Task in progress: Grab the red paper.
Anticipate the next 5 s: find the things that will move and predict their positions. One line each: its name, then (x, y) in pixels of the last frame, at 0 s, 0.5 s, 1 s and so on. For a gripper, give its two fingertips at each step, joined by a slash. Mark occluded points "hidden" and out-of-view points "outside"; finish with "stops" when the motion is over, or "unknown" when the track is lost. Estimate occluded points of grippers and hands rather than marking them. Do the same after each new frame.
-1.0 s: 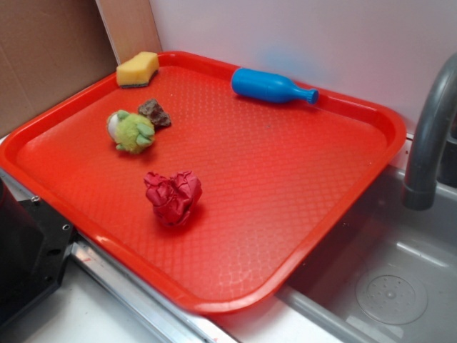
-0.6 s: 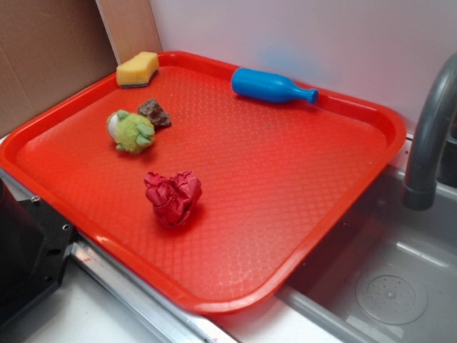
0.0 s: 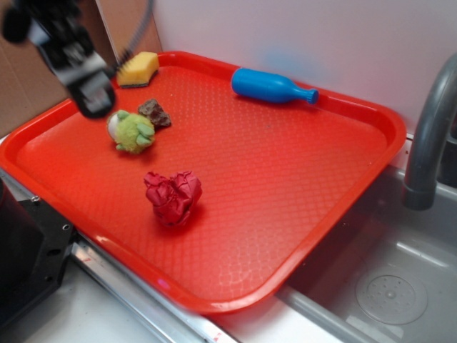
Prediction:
crumpled red paper: (173, 197) (173, 197) (161, 203) (162, 190) (146, 191) (149, 186) (149, 186) (162, 180) (186, 171) (196, 177) (187, 177)
robot's right gripper: (84, 59)/(110, 84) (164, 150)/(180, 182) (167, 192)/(179, 220) (162, 166)/(173, 184) (138, 79)/(145, 85) (142, 118)/(155, 135) (122, 158)/(137, 189) (159, 189)/(174, 223) (178, 156)/(197, 186) (195, 167)/(213, 198) (195, 174)/(208, 194)

